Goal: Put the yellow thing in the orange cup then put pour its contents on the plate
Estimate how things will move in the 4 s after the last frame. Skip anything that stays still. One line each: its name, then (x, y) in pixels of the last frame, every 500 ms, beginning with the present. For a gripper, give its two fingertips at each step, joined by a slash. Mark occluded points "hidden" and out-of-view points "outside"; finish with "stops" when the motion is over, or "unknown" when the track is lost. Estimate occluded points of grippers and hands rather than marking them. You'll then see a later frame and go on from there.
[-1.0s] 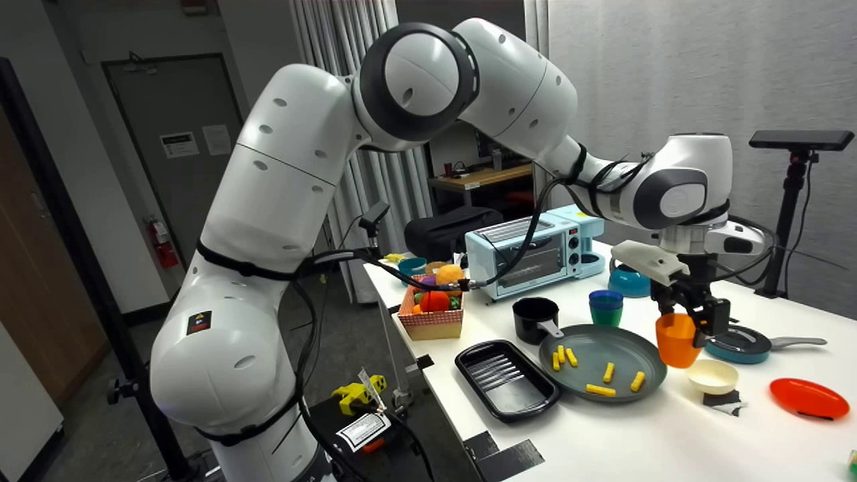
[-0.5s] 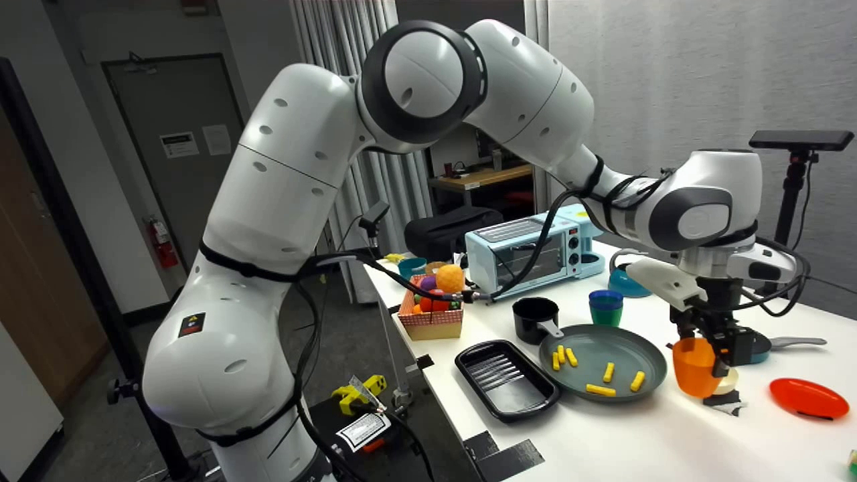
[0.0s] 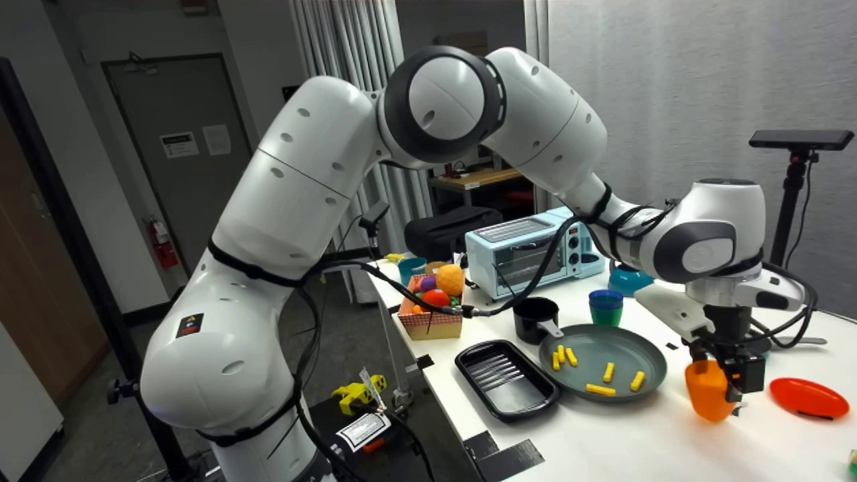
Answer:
gripper: (733, 401)/(702, 375) (729, 407)/(697, 379) (725, 397)/(688, 365) (718, 342)/(682, 317) (707, 298)/(670, 277) (673, 286)/(636, 268) (641, 289)/(604, 274) (632, 295)/(594, 280) (631, 295)/(593, 280)

